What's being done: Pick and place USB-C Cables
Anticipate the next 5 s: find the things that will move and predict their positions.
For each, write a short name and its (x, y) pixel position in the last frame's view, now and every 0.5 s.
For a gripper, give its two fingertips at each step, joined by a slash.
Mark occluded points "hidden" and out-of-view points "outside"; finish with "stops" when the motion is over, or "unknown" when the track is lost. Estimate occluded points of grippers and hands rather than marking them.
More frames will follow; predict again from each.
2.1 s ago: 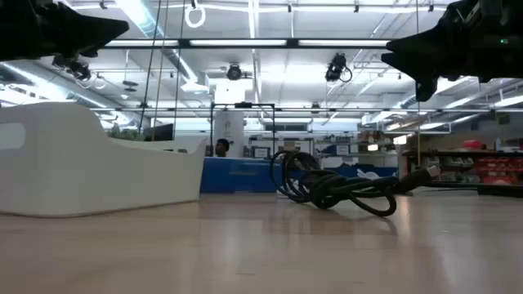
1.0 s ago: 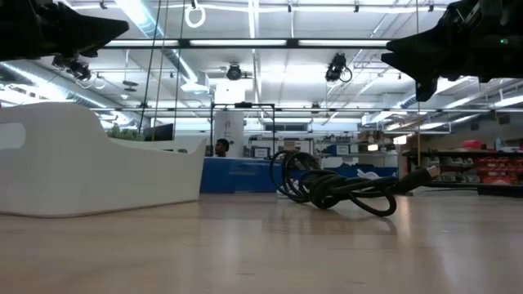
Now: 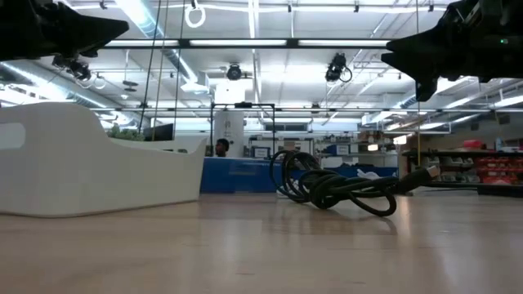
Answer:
thick black coiled cable: (343, 183) (343, 183) (343, 183) (343, 183) (343, 183) (343, 183) (343, 183) (343, 183) (320, 181) (290, 109) (171, 57)
robot's left gripper: (129, 27)/(128, 26) (124, 19)/(123, 17) (142, 24)/(141, 22) (183, 38)/(183, 36) (235, 96)/(234, 85) (289, 126)/(289, 115) (327, 153)/(319, 150) (339, 180)/(326, 181) (329, 201)/(318, 207) (307, 120)/(308, 121) (201, 73)/(212, 71)

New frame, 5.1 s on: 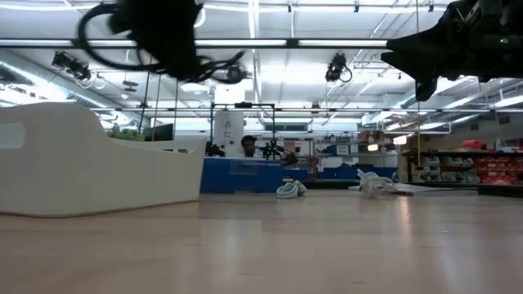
thick black coiled cable: (155, 51) (109, 103) (109, 115) (85, 137) (76, 153) (75, 162) stops
robot's left gripper: (184, 81)/(196, 79) (130, 133)/(147, 134) (139, 144)/(148, 147) (126, 133)/(144, 138) (88, 160)/(98, 167) (110, 125)/(116, 126) (256, 113)/(269, 108) (292, 150)/(308, 147) (281, 189)/(304, 191) (293, 177)/(295, 178) (286, 88)/(288, 87)

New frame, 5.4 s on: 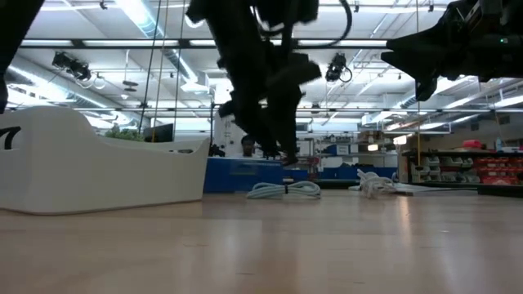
pale blue bundled cable: (284, 190) (279, 189) (274, 188) (230, 147) (164, 126) (125, 117) (126, 125) (130, 117) (134, 100) (121, 134) (121, 140)
robot's left gripper: (277, 156)/(294, 155) (276, 190)/(288, 192) (282, 193)/(285, 194) (267, 92)/(272, 88) (150, 90)/(154, 91) (116, 139)/(120, 142) (127, 130)/(131, 133) (140, 136)/(142, 138) (144, 108)/(148, 107) (127, 147)/(132, 144) (133, 160)/(139, 158)

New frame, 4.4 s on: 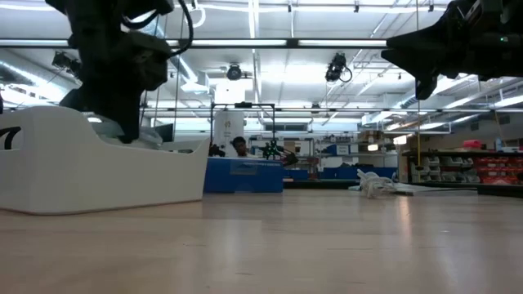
white bundled cable: (376, 185) (376, 185) (376, 185) (376, 185) (376, 185) (376, 185) (376, 185) (376, 185) (373, 185) (371, 185) (353, 147)
robot's left gripper: (129, 143)/(134, 140) (132, 153)/(137, 150) (128, 182)/(133, 182) (135, 173)/(144, 172) (176, 101)/(190, 96) (237, 101)/(252, 97) (316, 138)/(332, 135) (356, 158)/(386, 152) (358, 175)/(389, 175) (358, 191)/(382, 190) (357, 165)/(365, 166)

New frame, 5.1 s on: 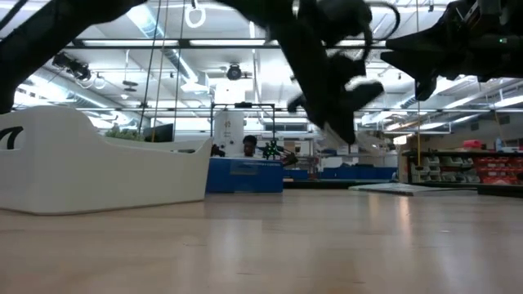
white bundled cable: (350, 140) (289, 93) (225, 59) (153, 55) (92, 87) (86, 115) (96, 133) stops
robot's left gripper: (345, 145)/(353, 146) (285, 105)/(290, 106) (242, 58)/(245, 59) (148, 54)/(152, 55) (93, 94)/(99, 94) (112, 149)/(118, 149) (108, 147)/(121, 148) (139, 108)/(150, 106) (279, 19)/(284, 1) outside outside
robot's right gripper: (384, 46)/(380, 56) (384, 46)/(380, 56) (384, 46)/(380, 56) (384, 46)/(380, 56) (384, 46)/(380, 56) (384, 46)/(380, 56) (384, 46)/(380, 56) (384, 46)/(380, 56) (384, 46)/(380, 56) (385, 37)/(381, 48) (384, 21)/(379, 37)

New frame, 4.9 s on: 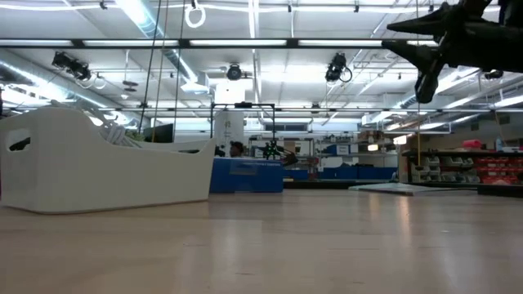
robot's right gripper: (386, 29)/(381, 44) (370, 36)/(369, 50) (433, 55)/(435, 71) outside outside outside outside outside outside outside (481, 45)/(481, 45)

